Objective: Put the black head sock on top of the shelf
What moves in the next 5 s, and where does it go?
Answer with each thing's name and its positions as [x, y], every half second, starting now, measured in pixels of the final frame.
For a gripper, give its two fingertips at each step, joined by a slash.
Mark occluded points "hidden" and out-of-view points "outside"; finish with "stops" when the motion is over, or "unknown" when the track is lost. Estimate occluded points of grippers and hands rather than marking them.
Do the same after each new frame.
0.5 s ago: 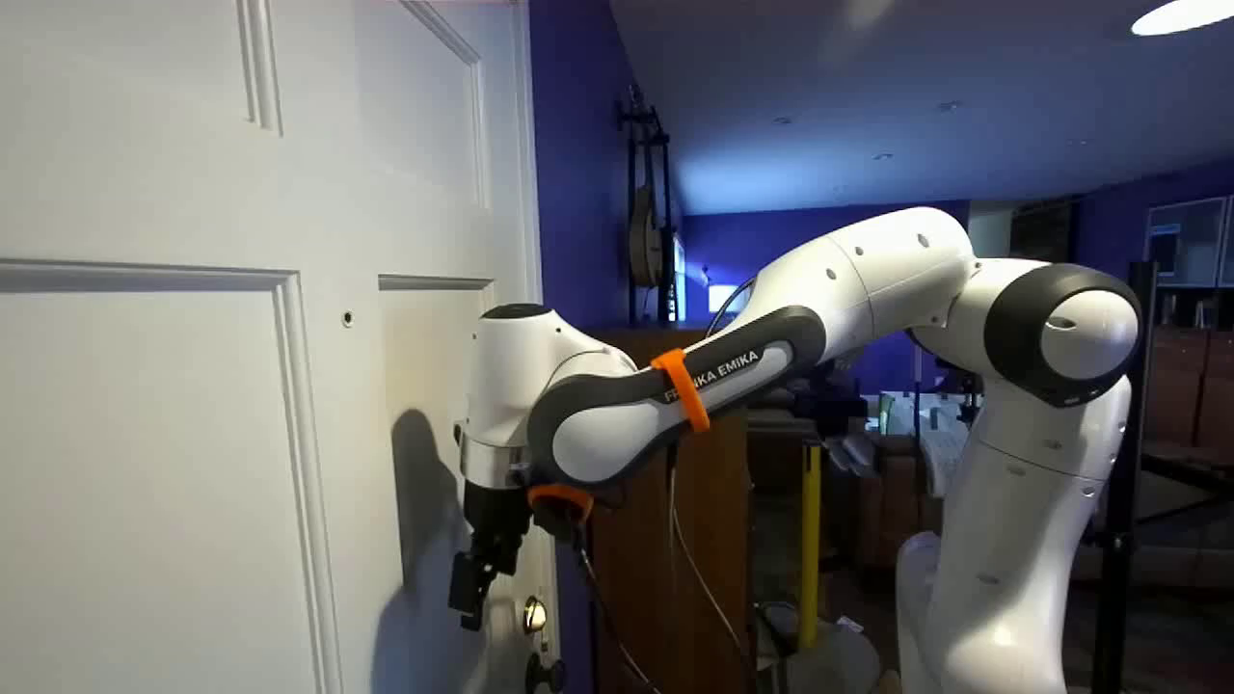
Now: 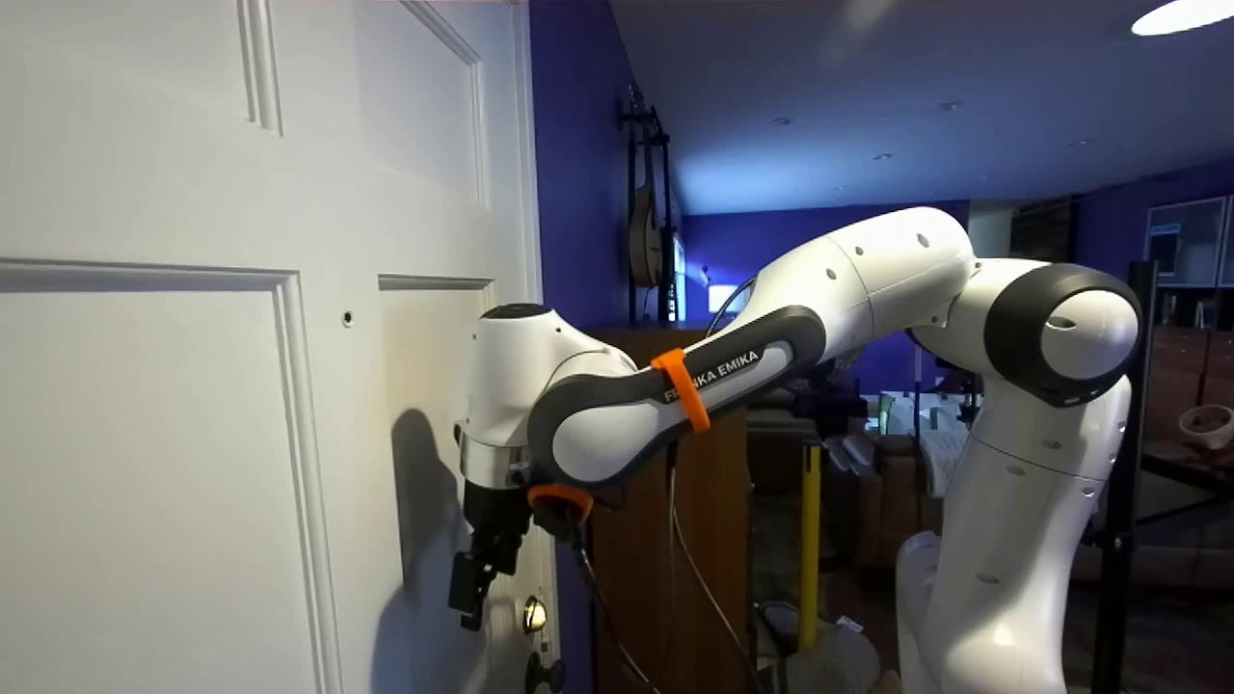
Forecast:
black head sock: hidden hidden hidden hidden hidden hidden hidden hidden [542, 640] [550, 612] [560, 575]
gripper: [505, 571]/[471, 621] [503, 589]/[467, 639] [516, 657]/outside outside outside outside outside outside [534, 623]/[532, 626] [544, 588]/[542, 591] [554, 551]/[552, 553]

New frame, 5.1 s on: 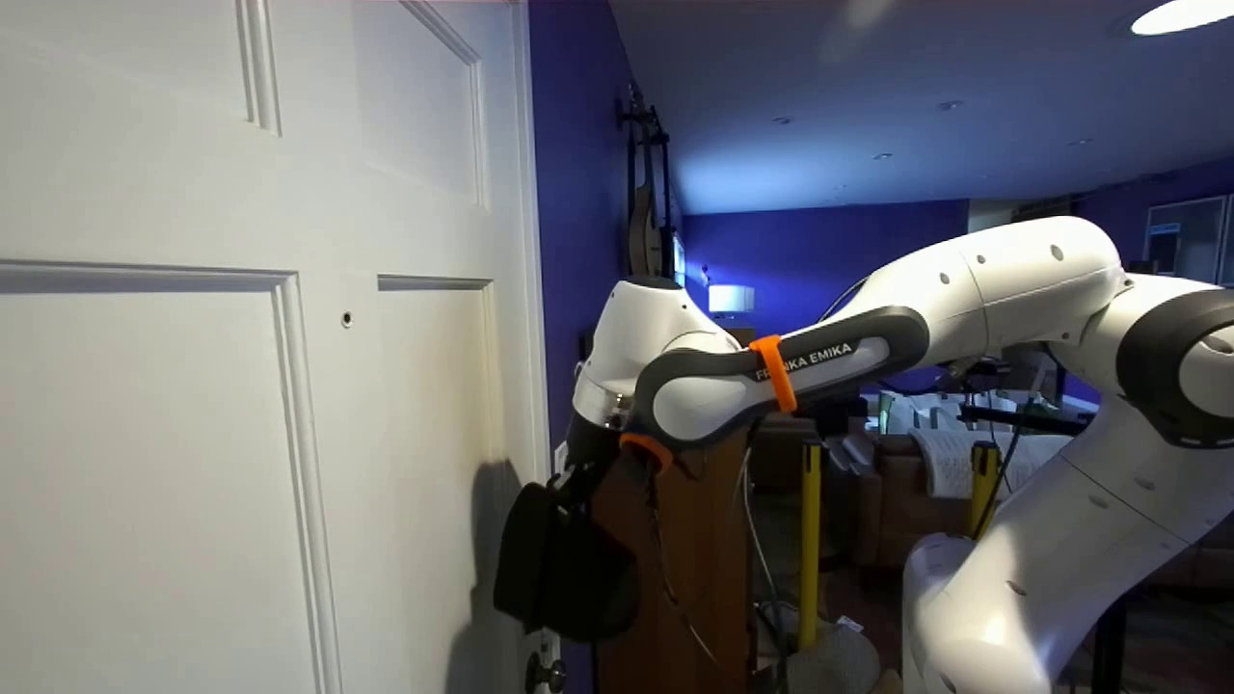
black head sock: [563, 565] [600, 494] [636, 424] [660, 373] [663, 310] [661, 303] [664, 296] [667, 289] [683, 296] [702, 306] [706, 308]
gripper: [566, 517]/[564, 519] [627, 403]/[624, 403] [641, 387]/[638, 387] [662, 342]/[659, 341] [666, 282]/[663, 281] [663, 272]/[661, 271] [673, 250]/[671, 248] [677, 242]/[675, 241] [682, 260]/[678, 257] [713, 282]/[695, 268] [723, 289]/[692, 273]

